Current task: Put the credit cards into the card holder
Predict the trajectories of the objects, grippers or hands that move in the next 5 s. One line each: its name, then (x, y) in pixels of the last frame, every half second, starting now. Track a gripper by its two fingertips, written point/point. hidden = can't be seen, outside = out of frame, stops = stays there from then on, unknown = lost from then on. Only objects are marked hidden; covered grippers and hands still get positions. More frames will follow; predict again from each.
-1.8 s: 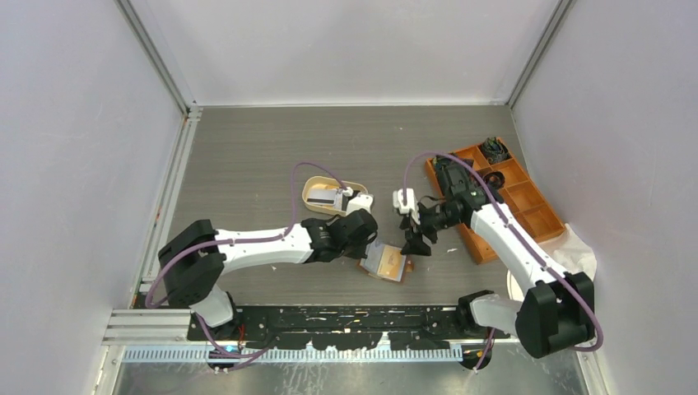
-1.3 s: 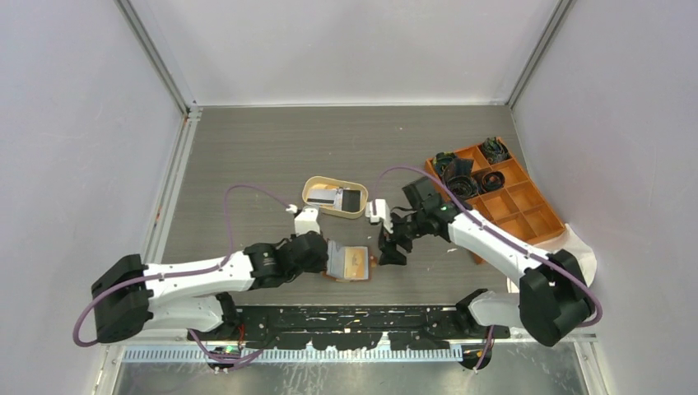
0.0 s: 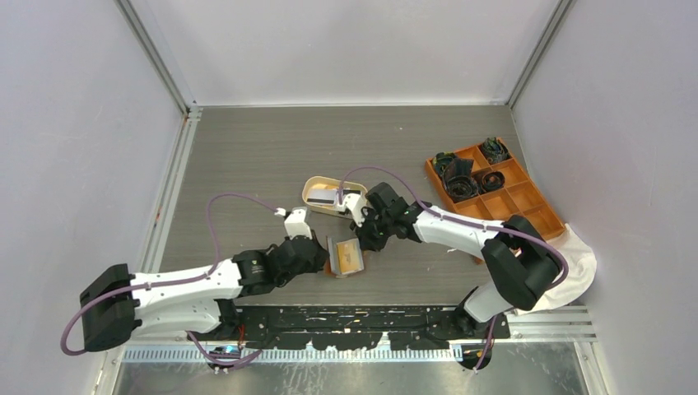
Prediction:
brown leather card holder: (345, 258) (352, 258) (355, 258) (355, 255) (360, 252) (357, 260) (352, 270) (347, 279) (346, 279) (348, 280) (348, 272)
robot's left gripper: (327, 252)/(328, 252) (354, 247)/(362, 248) (353, 238)/(366, 241) (353, 240)/(356, 241) (360, 237)/(361, 237) (358, 238)/(359, 238) (338, 240)/(344, 241) (306, 249)/(323, 257) (311, 263)/(326, 269) (330, 265)/(338, 268) (340, 264)/(340, 264)
robot's right gripper: (361, 247)/(362, 246) (362, 241)/(362, 240) (364, 239)/(365, 238) (362, 240)/(363, 239) (358, 237)/(366, 227) (366, 248)/(376, 239) (363, 249)/(366, 246) (354, 268)/(353, 262) (353, 247)/(349, 222) (358, 258)/(355, 234) (362, 254)/(361, 237)

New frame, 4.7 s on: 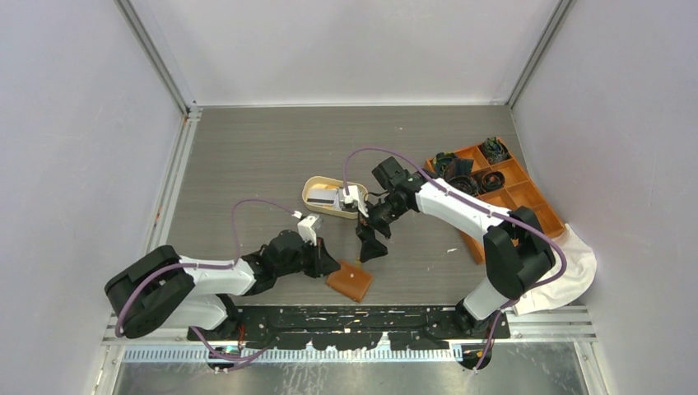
brown leather card holder: (349, 280) (348, 266) (352, 260) stops
robot's left gripper: (338, 265)/(339, 265) (335, 256)/(336, 256) (335, 250)/(335, 250) stops
robot's right gripper: (361, 259)/(358, 235) (360, 247)/(361, 233) (355, 242)/(358, 232) (353, 237)/(355, 232) (355, 241)/(356, 238) (355, 238)/(355, 238) (353, 236)/(354, 234) (354, 237)/(355, 235) (356, 237)/(356, 237) (358, 239)/(358, 238) (357, 251)/(357, 251)

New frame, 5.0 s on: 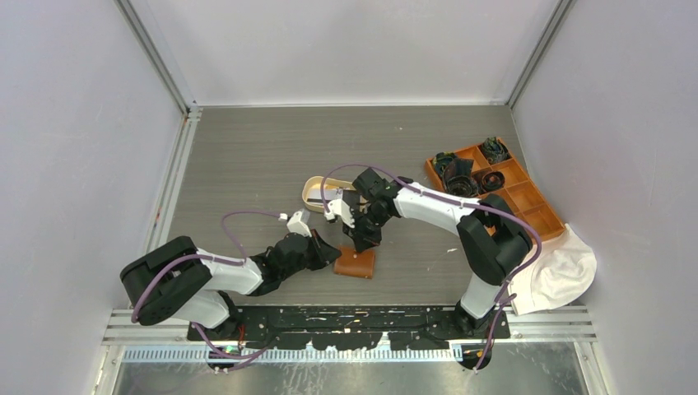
robot's left gripper: (339, 252)/(339, 252) (339, 252)/(340, 252) (339, 253)/(340, 252) (339, 253)/(340, 253) (339, 253)/(340, 253) (339, 254)/(340, 253) (339, 254)/(340, 254) (339, 254)/(340, 254) (338, 255)/(339, 255) (330, 250)/(335, 249) (313, 242)/(331, 245)
robot's right gripper: (358, 251)/(358, 251) (356, 254)/(356, 254) (356, 256)/(356, 255) (356, 258)/(356, 258) (356, 260)/(356, 260) (357, 261)/(357, 261) (356, 262)/(356, 262) (356, 262)/(356, 262) (355, 261)/(355, 261) (360, 262)/(359, 251) (369, 241)/(371, 217)

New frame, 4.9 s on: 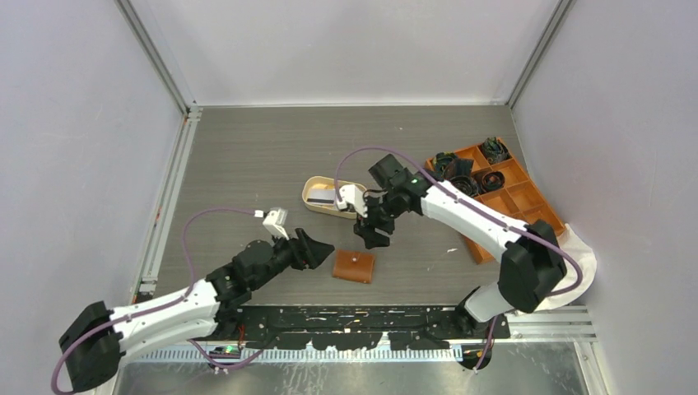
robot's left gripper: (317, 244)/(332, 245) (289, 228)/(307, 238) (275, 212)/(300, 227) (276, 216)/(302, 232) stops
robot's right gripper: (367, 246)/(367, 225) (388, 187)/(411, 166) (389, 151)/(418, 139) (395, 146)/(425, 137) stops

